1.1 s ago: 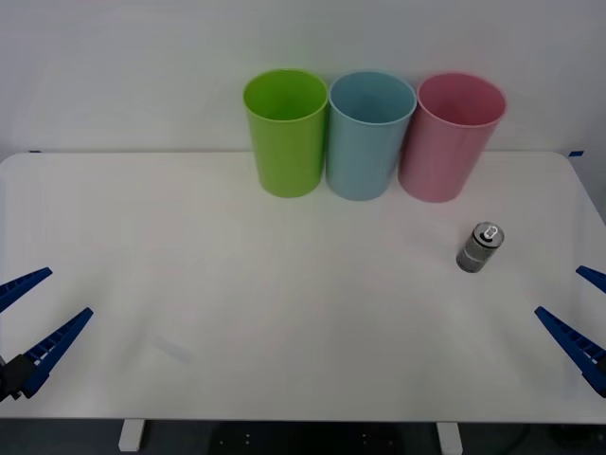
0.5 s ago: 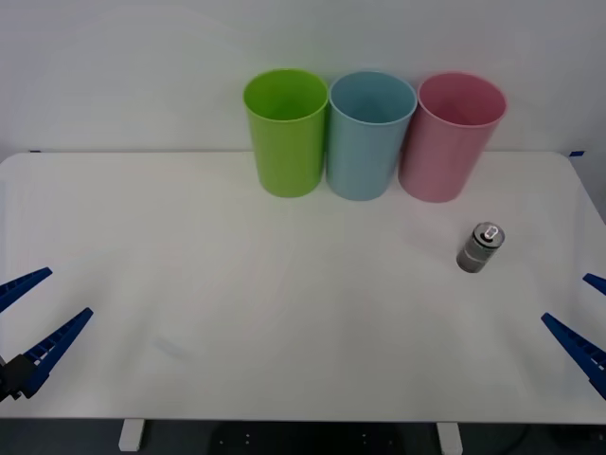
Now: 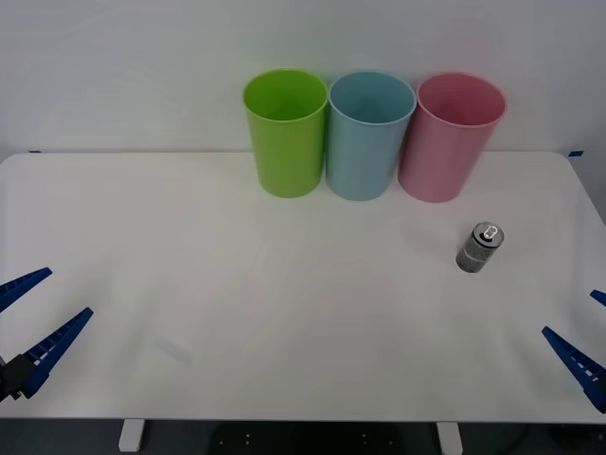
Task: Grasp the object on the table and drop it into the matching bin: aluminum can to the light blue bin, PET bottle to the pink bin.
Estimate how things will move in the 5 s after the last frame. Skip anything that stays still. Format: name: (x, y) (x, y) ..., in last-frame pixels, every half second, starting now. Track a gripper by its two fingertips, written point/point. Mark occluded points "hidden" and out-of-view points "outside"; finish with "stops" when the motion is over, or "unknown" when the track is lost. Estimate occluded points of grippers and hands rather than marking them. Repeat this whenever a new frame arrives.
black and silver aluminum can: (480, 247) (480, 247) (480, 247) (480, 247) (480, 247) (480, 247) (480, 247) (477, 249) (473, 250) (474, 240) (476, 216)
robot's right gripper: (549, 330)/(593, 296) (529, 326)/(577, 299) (498, 306)/(544, 285) (481, 285)/(529, 269) (468, 271)/(517, 255) (458, 258)/(507, 244) (450, 252)/(500, 239) (447, 250)/(489, 239) (463, 244)/(468, 242) (465, 235)/(467, 234) (464, 211)/(467, 210)

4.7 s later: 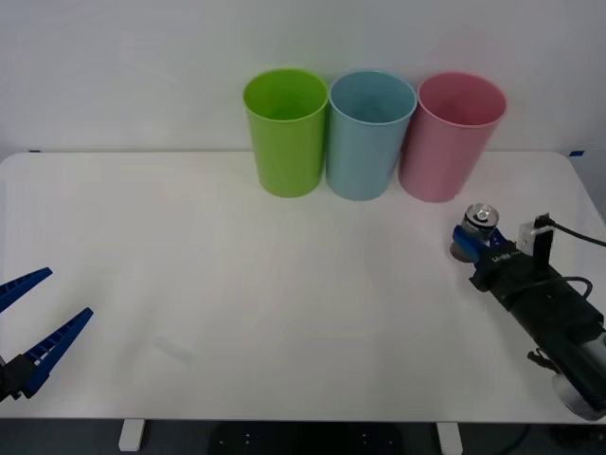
black and silver aluminum can: (474, 232) (477, 202) (475, 151) (453, 108) (428, 70) (406, 53) (390, 48) (384, 70) hidden hidden hidden
robot's right gripper: (464, 225)/(466, 224) (464, 194)/(467, 193) (463, 142)/(465, 141) (438, 101)/(440, 100) (416, 60)/(418, 59) (391, 45)/(393, 44) (378, 40)/(381, 40) (365, 43)/(393, 38) (363, 52)/(410, 41) (390, 91)/(435, 72) (426, 155)/(467, 128)

